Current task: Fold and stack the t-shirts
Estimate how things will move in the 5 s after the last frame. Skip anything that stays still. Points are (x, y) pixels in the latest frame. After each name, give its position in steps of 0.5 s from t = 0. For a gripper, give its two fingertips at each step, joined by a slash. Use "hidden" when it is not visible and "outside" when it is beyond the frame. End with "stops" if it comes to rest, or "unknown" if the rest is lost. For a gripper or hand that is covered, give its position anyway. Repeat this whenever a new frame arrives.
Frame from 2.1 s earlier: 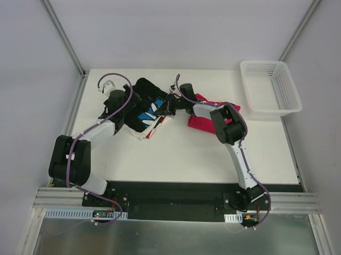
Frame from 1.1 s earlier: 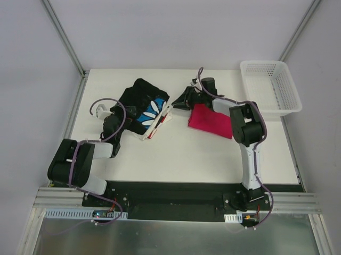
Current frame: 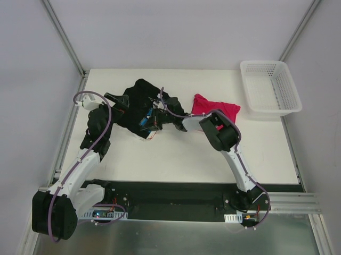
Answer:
folded red t-shirt: (213, 116) (213, 116) (213, 116) (213, 116) (213, 116) (213, 116) (213, 116) (213, 116) (213, 117) (215, 119) (218, 122)
robot's left gripper: (114, 106)/(126, 96) (114, 107)/(126, 97) (142, 92)/(154, 86) (169, 99)/(175, 96) (186, 103)/(193, 104) (186, 110)/(197, 112) (187, 107)/(199, 109) (191, 107)/(202, 109) (194, 109)/(205, 111) (198, 113)/(207, 114) (202, 117)/(206, 118)
robot's right gripper: (141, 130)/(141, 130) (147, 127)/(148, 128) (192, 92)/(199, 100) (205, 118)/(216, 125) (224, 117)/(233, 127) (229, 119)/(237, 130) (231, 119)/(238, 130) (232, 117)/(237, 129) (234, 115)/(239, 128) (233, 117)/(238, 129) (232, 119)/(238, 131)

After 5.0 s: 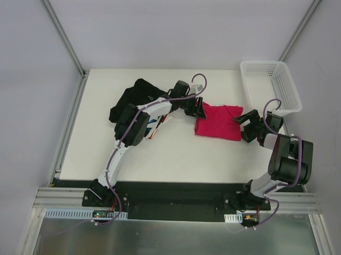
folded red t-shirt: (218, 122) (217, 124) (208, 124) (199, 124) (197, 125) (198, 126) (196, 126) (195, 134) (197, 144) stops
robot's left gripper: (202, 117)/(206, 118) (203, 119)/(204, 119) (195, 121)/(195, 121) (186, 120)/(186, 121) (176, 128)/(187, 130) (173, 113)/(186, 118) (163, 113)/(178, 118) (155, 112)/(172, 117) (156, 133)/(171, 135) (159, 147)/(171, 145) (165, 145)/(177, 143)
robot's right gripper: (232, 119)/(238, 131) (227, 122)/(233, 133) (218, 126)/(222, 131) (206, 124)/(211, 130) (211, 124)/(218, 130) (210, 121)/(210, 121) (191, 122)/(191, 122) (191, 137)/(191, 137) (197, 135)/(202, 138) (216, 133)/(221, 136) (219, 143)/(225, 147)

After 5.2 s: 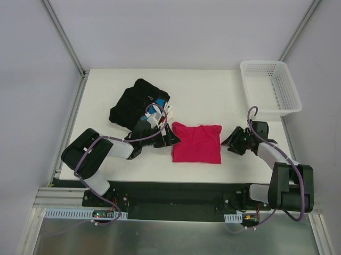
folded red t-shirt: (197, 144) (197, 144) (197, 144) (196, 144) (196, 145) (196, 145) (196, 144) (196, 144) (196, 144) (194, 142) (191, 134)
robot's left gripper: (169, 142)/(180, 140) (175, 140)/(185, 138) (175, 140)/(186, 138) (176, 141)/(186, 138) (178, 141)/(187, 138) (179, 141)/(188, 138) (182, 142)/(187, 139) (184, 143)/(184, 143) (184, 143)/(185, 142) (185, 141)/(186, 141) (183, 132)/(184, 132)
robot's right gripper: (222, 144)/(228, 148) (222, 142)/(227, 147) (218, 141)/(222, 145) (212, 143)/(215, 148) (209, 143)/(213, 149) (205, 141)/(209, 147) (204, 140)/(208, 145) (204, 140)/(207, 145) (205, 142)/(205, 142) (202, 141)/(202, 141) (201, 131)/(201, 131)

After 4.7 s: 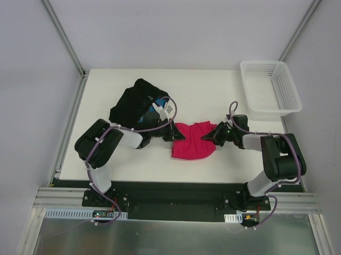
folded red t-shirt: (193, 140) (188, 129) (177, 112) (160, 92) (150, 91) (147, 99) (142, 91) (143, 108) (146, 108) (146, 109) (145, 111)
robot's left gripper: (185, 138)/(185, 138) (180, 128)/(180, 129) (170, 113)/(170, 113) (151, 87)/(152, 87) (140, 86)/(140, 86) (137, 100)/(138, 100) (134, 91)/(134, 91) (131, 112)/(131, 112) (138, 113)/(138, 113) (136, 113)/(137, 113) (129, 120)/(141, 115)
robot's right gripper: (202, 139)/(202, 139) (198, 125)/(198, 125) (188, 110)/(188, 110) (173, 92)/(173, 92) (163, 81)/(163, 81) (158, 91)/(158, 91) (154, 84)/(154, 84) (153, 99)/(153, 99) (157, 97)/(157, 97) (155, 95)/(156, 97) (161, 90)/(164, 95)

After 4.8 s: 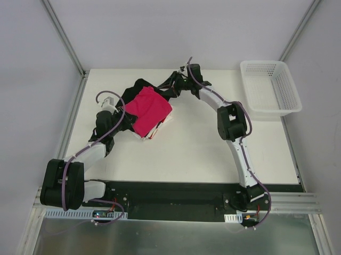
robot's left gripper: (133, 117)/(137, 116) (130, 119)/(143, 114) (120, 85)/(136, 84) (123, 85)/(140, 82) (128, 71)/(143, 70) (137, 84)/(148, 86) (140, 97)/(149, 97) (136, 88)/(147, 89) (137, 100)/(147, 100) (137, 100)/(147, 100) (142, 103)/(152, 104)
robot's right gripper: (158, 89)/(161, 94) (168, 91)/(171, 95) (173, 99)/(176, 103) (174, 110)/(177, 115) (171, 111)/(174, 116) (176, 111)/(178, 116) (179, 111)/(181, 116) (182, 108)/(184, 113) (184, 107)/(186, 112) (185, 107)/(187, 112) (185, 107)/(186, 109)

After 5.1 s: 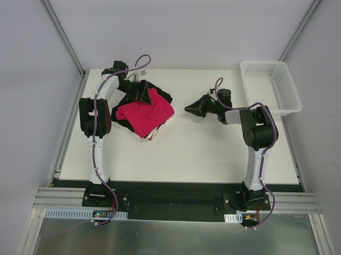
folded red t-shirt: (146, 112) (146, 112) (145, 111) (144, 110) (140, 108) (138, 107) (141, 109) stops
robot's left gripper: (142, 104)/(152, 104) (143, 104)/(148, 104) (145, 103)/(145, 103) (143, 101)/(144, 101) (139, 99)/(139, 99) (137, 97)/(137, 97) (128, 94)/(140, 95) (128, 93)/(140, 93) (132, 88)/(144, 88) (138, 94)/(150, 95) (135, 94)/(147, 96)

